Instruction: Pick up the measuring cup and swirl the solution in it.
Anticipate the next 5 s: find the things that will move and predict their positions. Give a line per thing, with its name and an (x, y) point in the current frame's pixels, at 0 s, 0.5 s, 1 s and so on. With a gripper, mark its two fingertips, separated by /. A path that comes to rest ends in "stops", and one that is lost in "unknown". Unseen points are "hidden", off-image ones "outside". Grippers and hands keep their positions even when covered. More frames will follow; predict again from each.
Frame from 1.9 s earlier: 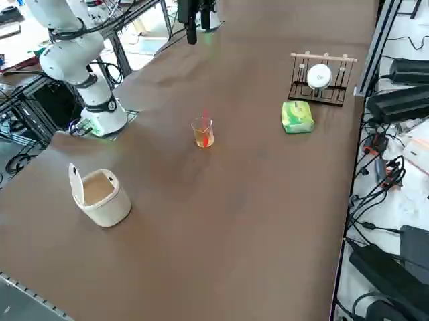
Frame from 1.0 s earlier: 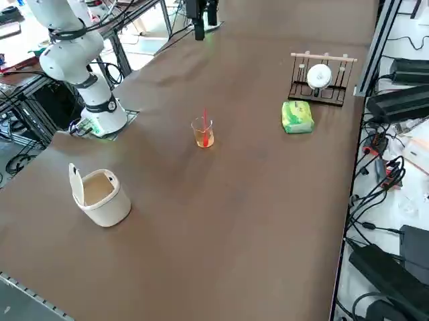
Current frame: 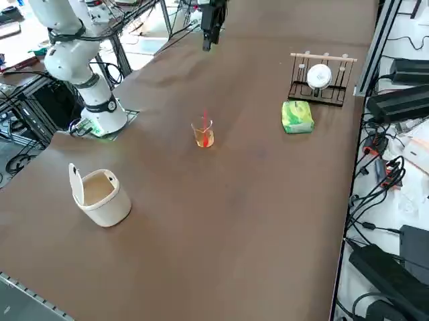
gripper: (206, 51)/(215, 45) (210, 77)/(216, 73) (206, 98)/(212, 94) (204, 107)/(210, 102) (202, 114)/(208, 110) (202, 116)/(207, 113) (203, 118)/(207, 115) (204, 118)/(207, 116) (204, 118)/(206, 116) (205, 117)/(205, 117) (210, 114)/(210, 114)

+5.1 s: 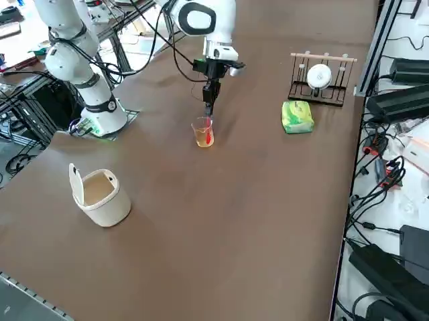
red plastic stirring spoon: (208, 126) (205, 128) (202, 130) (202, 129) (205, 126) (208, 125) (209, 125) (210, 125) (208, 127) (204, 128) (200, 130)
gripper: (209, 115)/(209, 115) (208, 114)/(208, 114) (203, 116)/(204, 116) (202, 121)/(202, 121) (211, 119)/(211, 118) (206, 115)/(207, 115) (202, 114)/(202, 114) (210, 118)/(210, 118) (213, 113)/(213, 112) (206, 111)/(206, 111) (200, 121)/(200, 120)

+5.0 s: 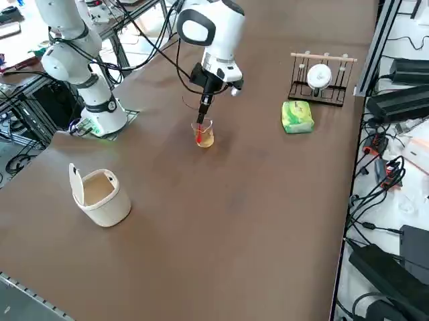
red plastic stirring spoon: (200, 130) (203, 127) (207, 125) (207, 128) (208, 130) (207, 132) (202, 129) (201, 127) (204, 125) (207, 124) (208, 123)
gripper: (200, 121)/(200, 120) (211, 119)/(211, 118) (209, 116)/(210, 116) (203, 117)/(203, 116) (200, 127)/(201, 126) (209, 122)/(209, 121) (204, 119)/(204, 118) (199, 118)/(199, 118) (201, 124)/(201, 124) (207, 121)/(207, 120) (208, 113)/(208, 113)

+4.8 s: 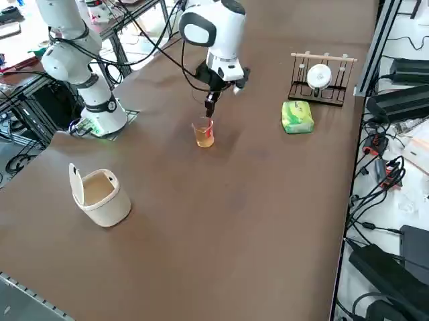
gripper: (210, 115)/(210, 115) (206, 112)/(206, 112) (206, 110)/(207, 110) (207, 111)/(208, 111) (207, 115)/(212, 113) (209, 109)/(218, 106) (216, 94)/(224, 89) (218, 86)/(226, 74) (213, 73)/(223, 58) (212, 51)/(225, 36) (204, 31)/(220, 17)

